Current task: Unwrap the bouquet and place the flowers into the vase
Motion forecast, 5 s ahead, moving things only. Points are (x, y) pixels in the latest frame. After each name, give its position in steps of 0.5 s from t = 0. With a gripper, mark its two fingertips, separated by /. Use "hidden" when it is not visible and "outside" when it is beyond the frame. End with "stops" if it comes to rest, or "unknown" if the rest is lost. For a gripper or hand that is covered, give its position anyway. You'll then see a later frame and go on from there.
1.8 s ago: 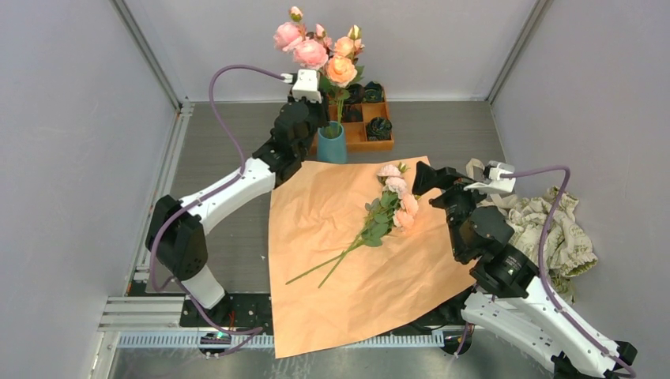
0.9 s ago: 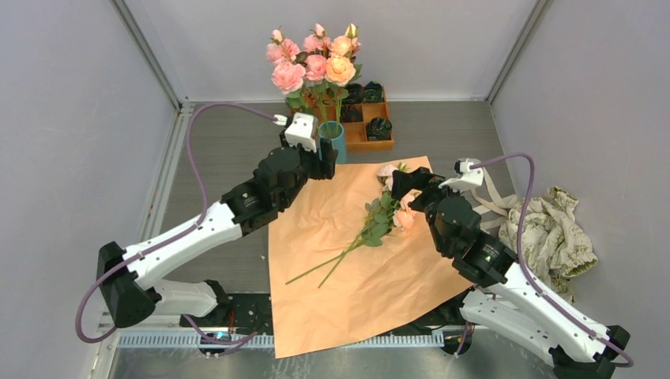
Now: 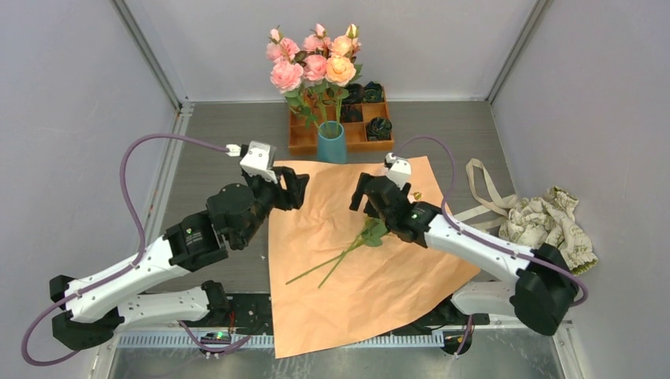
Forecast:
pale pink rose stem: (373, 215) (373, 215) (373, 215) (371, 214) (367, 199) (370, 126) (361, 64) (341, 46) (336, 50) (329, 64) (323, 78)
robot's left gripper: (284, 168)/(307, 174) (272, 179)/(294, 184) (269, 183)/(292, 187) (265, 186)/(287, 190) (261, 188)/(284, 191) (260, 190)/(282, 193) (258, 195)/(281, 198) (254, 198)/(277, 201) stops
robot's right gripper: (355, 197)/(383, 203) (356, 207)/(373, 213) (364, 215)/(380, 221) (367, 216)/(375, 219) (371, 212)/(372, 212) (374, 130)/(374, 130) (349, 70)/(350, 70) (340, 33)/(341, 33) (331, 42)/(332, 42) (328, 85)/(329, 85) (315, 108)/(337, 105)

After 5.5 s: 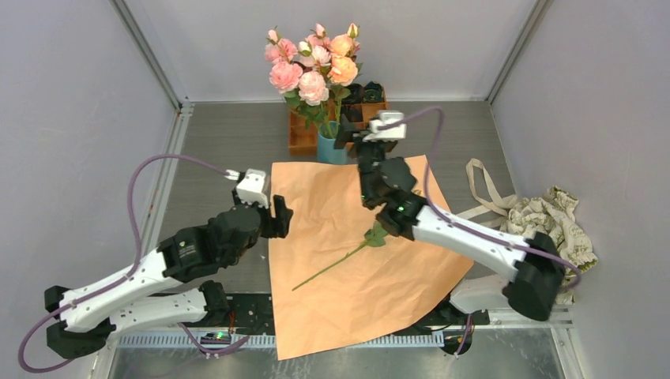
peach rose stem: (373, 236) (373, 236) (373, 236) (373, 236) (373, 236) (371, 235) (367, 233) (363, 231) (358, 165) (351, 79) (341, 49)
robot's left gripper: (269, 205)/(293, 210) (356, 227)/(372, 245) (391, 234)/(402, 251) (383, 222)/(396, 238) (379, 226)/(391, 240) (379, 226)/(389, 239) (378, 224)/(384, 231) (374, 222)/(376, 223) (372, 162)/(374, 164) (352, 66)/(355, 67) (336, 13)/(339, 14)
robot's right gripper: (344, 114)/(377, 114) (449, 130)/(474, 140) (473, 154)/(496, 164) (467, 158)/(491, 168) (462, 159)/(486, 168) (459, 159)/(484, 168) (462, 164)/(485, 173) (464, 167)/(486, 177) (464, 169)/(486, 180) (459, 171)/(482, 182) (451, 170)/(477, 180)

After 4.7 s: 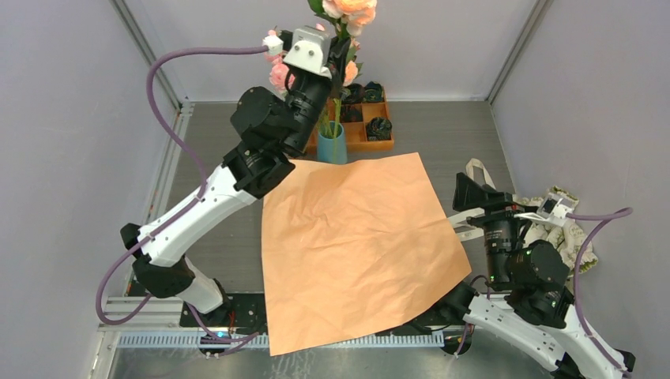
peach rose stem: (343, 47) (340, 51) (336, 54) (337, 67) (331, 85) (324, 100) (336, 116) (338, 125) (347, 122) (357, 118) (363, 115)
robot's left gripper: (344, 35)/(347, 36) (336, 11)/(339, 11) (336, 22)/(339, 22) (339, 55)/(342, 55) (326, 80)/(346, 82) (322, 96)/(348, 99) (330, 118)/(357, 122) (322, 154)/(347, 159) (305, 206)/(329, 212) (248, 205)/(273, 204) (242, 206)/(268, 206)
robot's right gripper: (458, 171)/(482, 182) (443, 167)/(471, 177) (439, 168)/(468, 178) (440, 170)/(469, 181) (438, 172)/(467, 183) (436, 174)/(465, 185) (439, 178)/(466, 189) (434, 178)/(464, 190) (420, 176)/(454, 190) (424, 173)/(458, 189) (433, 175)/(466, 192)

